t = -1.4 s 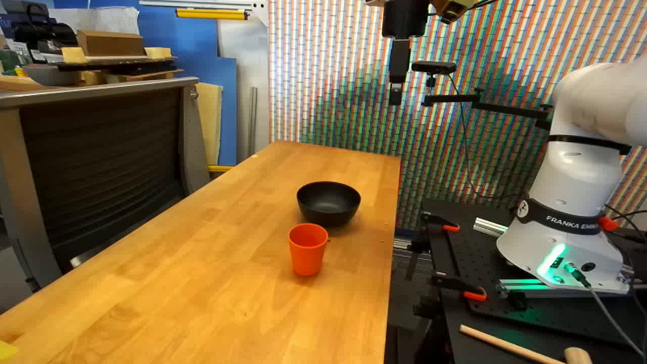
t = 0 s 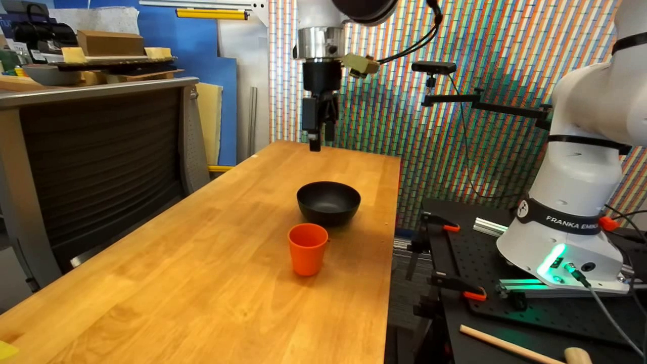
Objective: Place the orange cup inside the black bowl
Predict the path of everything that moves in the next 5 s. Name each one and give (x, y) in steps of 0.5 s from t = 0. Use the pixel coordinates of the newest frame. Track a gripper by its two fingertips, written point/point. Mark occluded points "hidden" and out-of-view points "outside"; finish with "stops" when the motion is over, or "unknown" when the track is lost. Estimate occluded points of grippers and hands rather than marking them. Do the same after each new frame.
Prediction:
orange cup: (308, 249) (308, 249) (308, 249) (308, 249) (308, 249) (308, 249) (308, 249) (308, 224) (307, 195) (324, 171) (328, 182)
gripper: (330, 140)/(317, 150) (309, 182)/(295, 196) (314, 185)/(300, 201) (329, 193)/(317, 214) (325, 196)/(313, 218) (327, 204)/(314, 226) (327, 223)/(319, 241) (321, 229)/(319, 232) (316, 189)/(315, 190) (336, 154)/(335, 155) (341, 173)/(340, 173)

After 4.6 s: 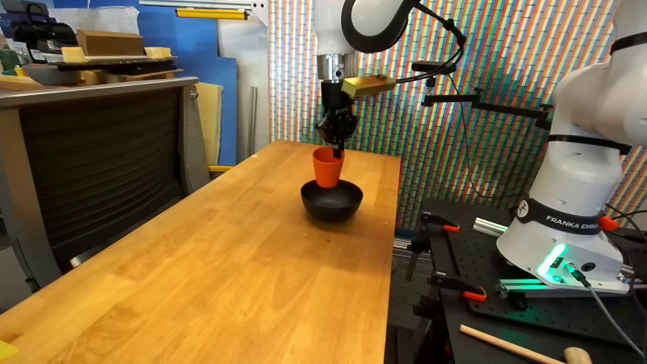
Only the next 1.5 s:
orange cup: (328, 167) (329, 185) (332, 195) (335, 196)
gripper: (340, 157)/(338, 157) (340, 176)/(339, 176) (344, 178)/(333, 181) (350, 162)/(330, 169)

